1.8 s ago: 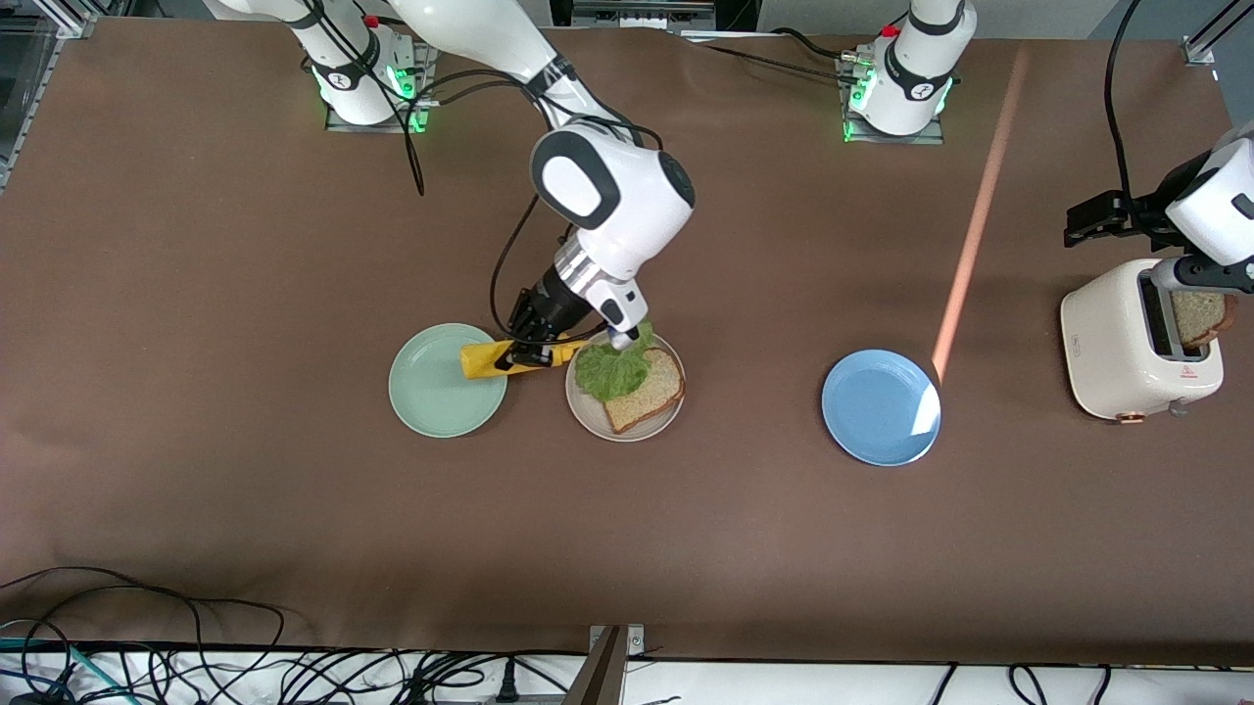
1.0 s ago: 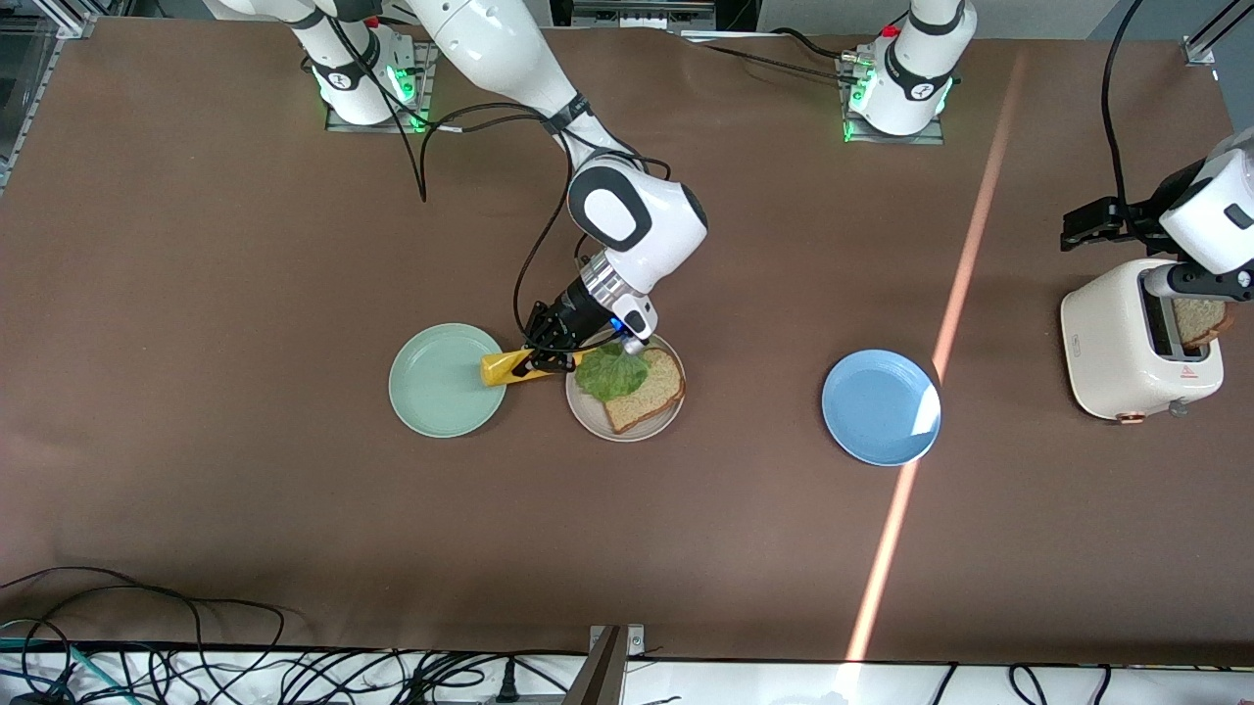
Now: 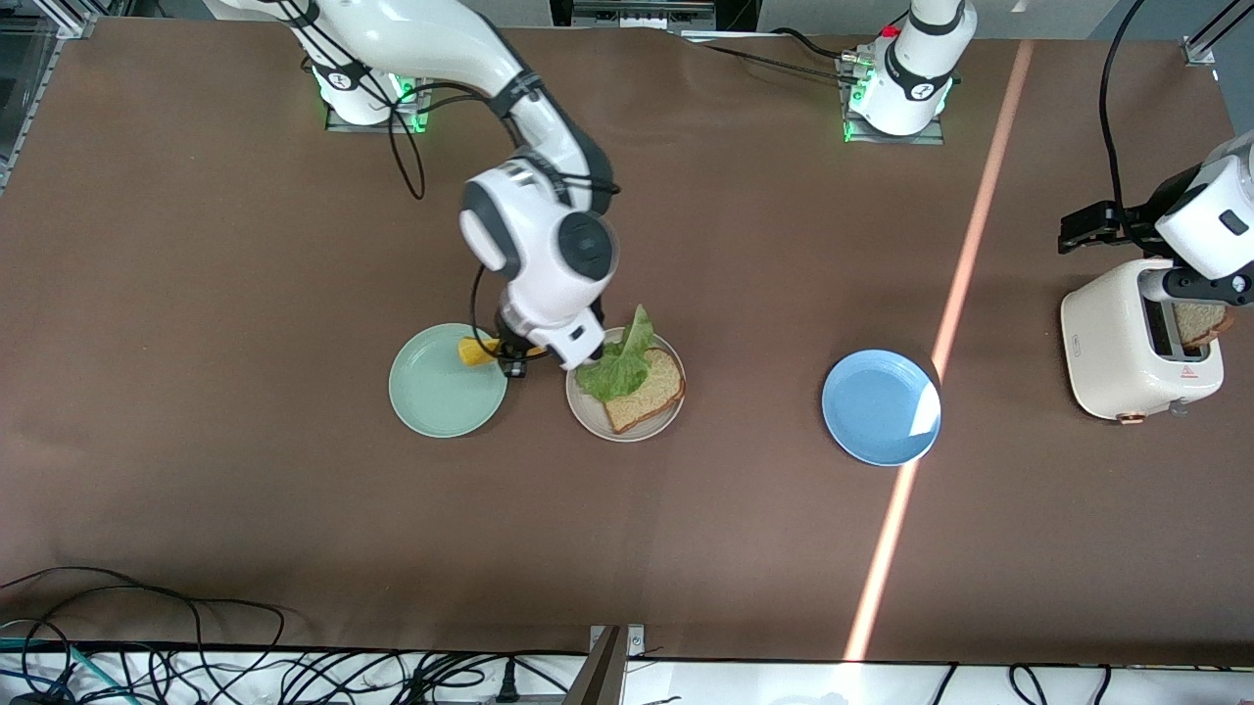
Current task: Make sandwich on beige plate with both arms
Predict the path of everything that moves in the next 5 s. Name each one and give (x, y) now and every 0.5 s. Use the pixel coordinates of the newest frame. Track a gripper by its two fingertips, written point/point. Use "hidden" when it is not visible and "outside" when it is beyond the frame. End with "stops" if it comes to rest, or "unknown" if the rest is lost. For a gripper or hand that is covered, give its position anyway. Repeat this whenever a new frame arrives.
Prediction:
yellow mustard bottle: (490, 351) hidden (415, 355) (364, 364) (353, 364) (342, 364) stops
robot's left gripper: (1062, 245)/(1141, 249) (1054, 249)/(1132, 255) (1054, 250)/(1133, 256) (1053, 250)/(1131, 256) (1050, 248)/(1129, 254) (1052, 243)/(1131, 249) (1066, 239)/(1145, 244) (1073, 253)/(1153, 258) (1075, 253)/(1155, 258) (1074, 253)/(1154, 258) (1092, 247)/(1172, 252)
robot's right gripper: (497, 355)/(497, 350) (469, 359)/(469, 354) (413, 369)/(412, 363) (380, 374)/(379, 369) (344, 372)/(342, 367) (354, 374)/(351, 365) (337, 395)/(326, 354) (281, 407)/(273, 355) (220, 395)/(221, 335) (176, 363)/(197, 304) (168, 318)/(220, 276)

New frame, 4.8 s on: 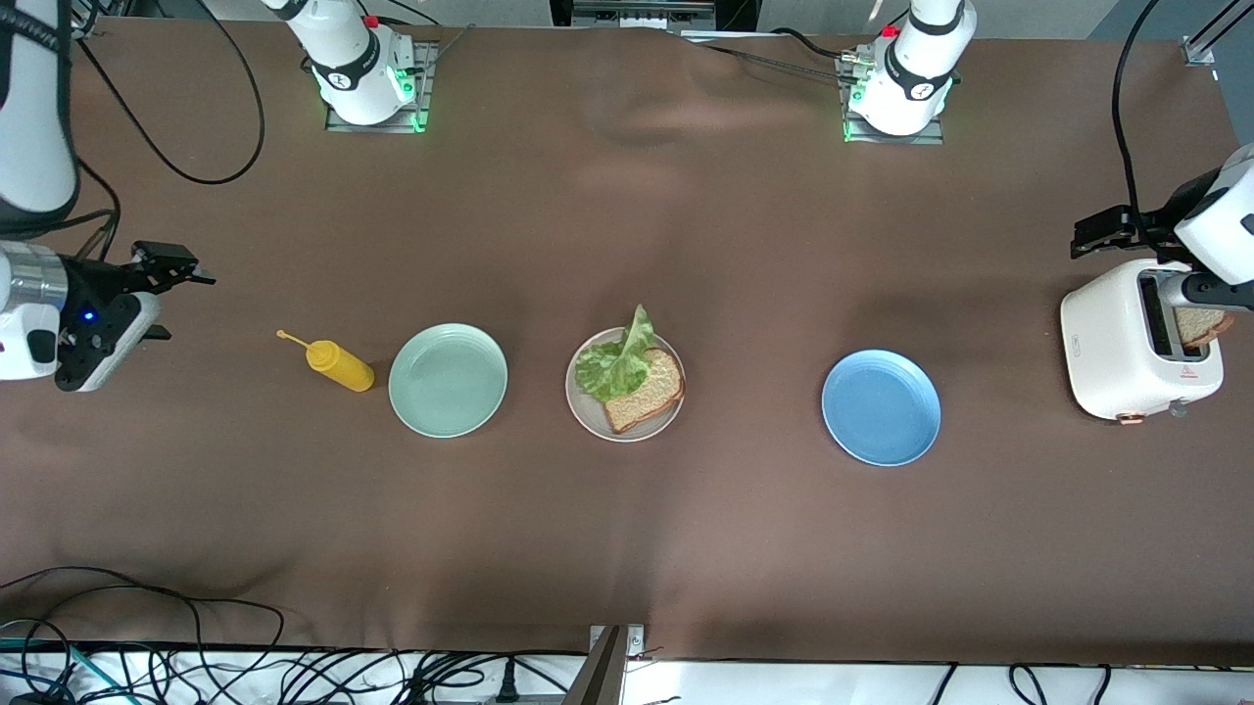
slice of bread: (1197, 309) (1197, 309) (1197, 309) (1197, 309) (1197, 308) (1197, 306) (1206, 295) (1186, 287) (1064, 311) (910, 343) (827, 354)
robot's left gripper: (1075, 250)/(1155, 255) (1170, 241)/(1251, 242) (1251, 258)/outside (1234, 292)/outside (1206, 301)/outside (1198, 308)/(1213, 311) (1211, 290)/(1219, 292) (1219, 278)/(1224, 280) (1085, 307)/(1088, 308) (924, 344)/(928, 344) (841, 356)/(844, 356)
robot's right gripper: (167, 331)/(207, 280) (158, 306)/(226, 287) (128, 242)/(204, 240) (99, 238)/(176, 237) (97, 237)/(174, 237) (94, 237)/(171, 237) (60, 233)/(139, 236) (68, 227)/(146, 230) stops

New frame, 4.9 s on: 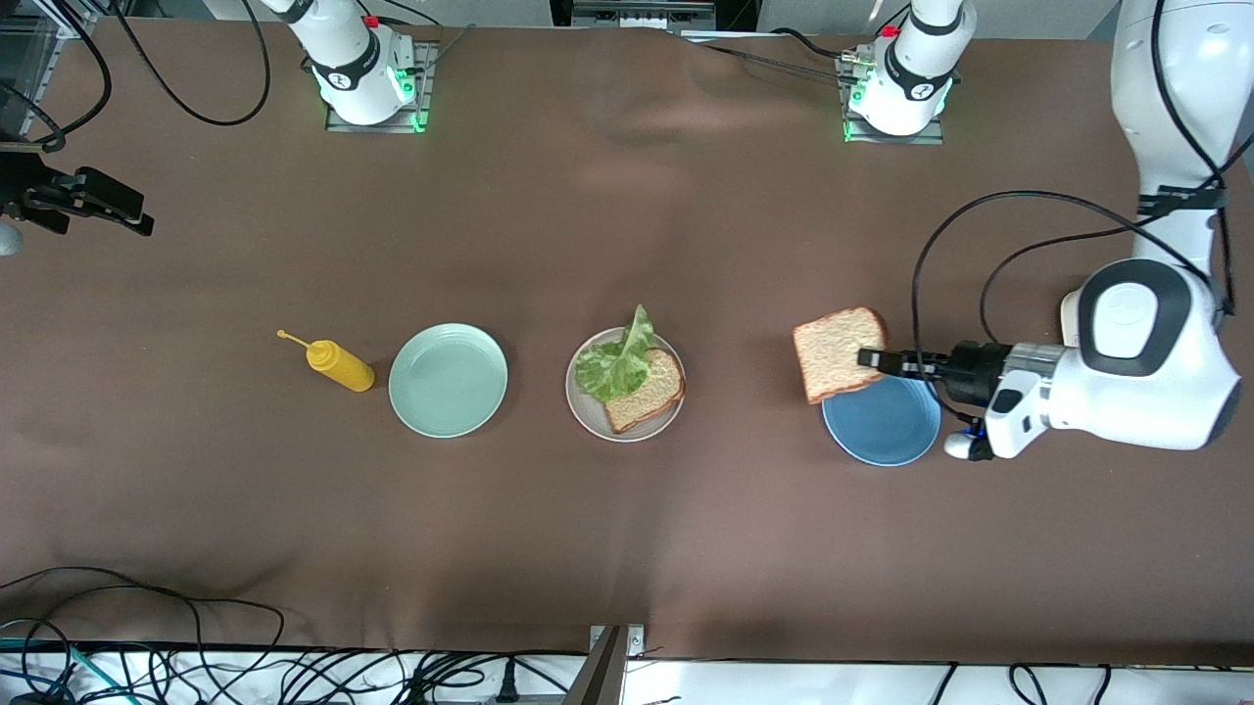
slice of bread: (841, 354) (750, 352) (687, 358) (664, 367) (645, 377) (637, 379) (628, 385) (634, 387) (642, 390) (648, 399) (649, 400)
robot's left gripper: (853, 355)/(856, 355) (759, 351)/(763, 351) (696, 357)/(701, 357) (679, 367)/(682, 366) (660, 380)/(663, 379) (650, 379)/(653, 378) (637, 383)/(641, 382) (640, 389)/(648, 384) (656, 405)/(676, 393) (690, 415)/(713, 405) (728, 421)/(754, 414)

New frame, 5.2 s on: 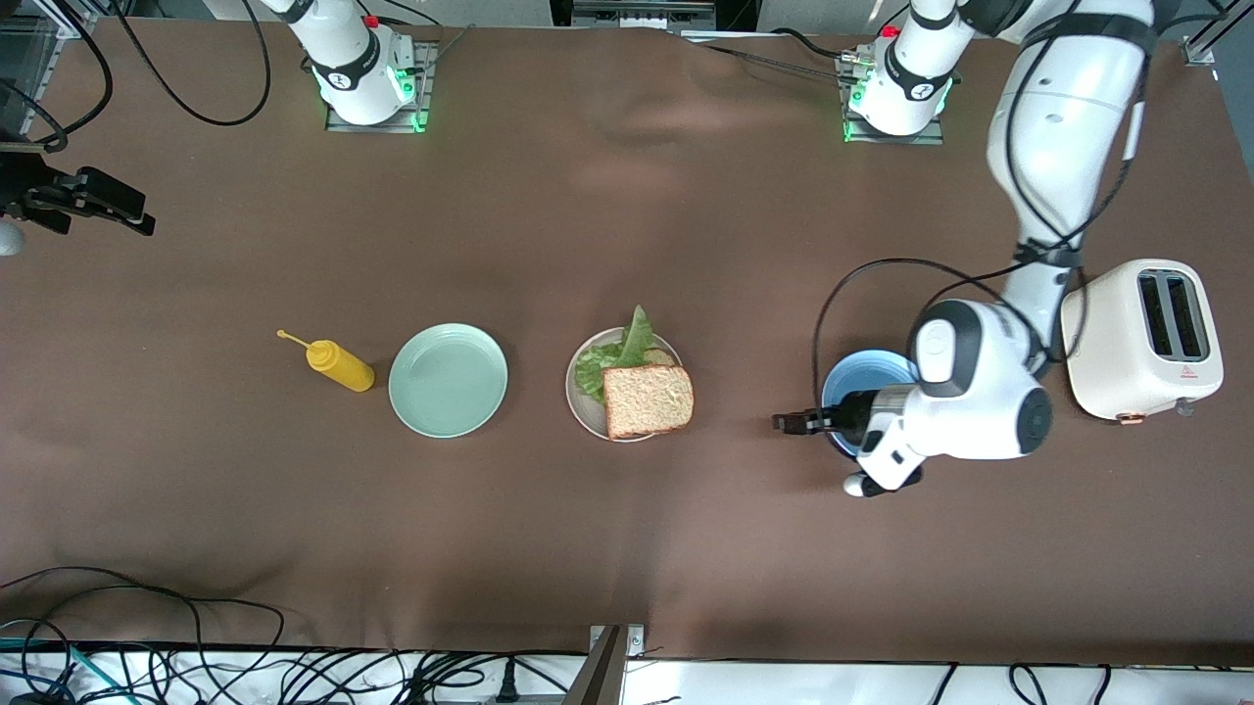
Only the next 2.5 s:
robot's left gripper: (772, 420)/(801, 415) (873, 401)/(916, 396) (950, 360)/(1005, 363) (1017, 316)/(1084, 323) (1043, 286)/(1116, 293) (1052, 271)/(1125, 276)

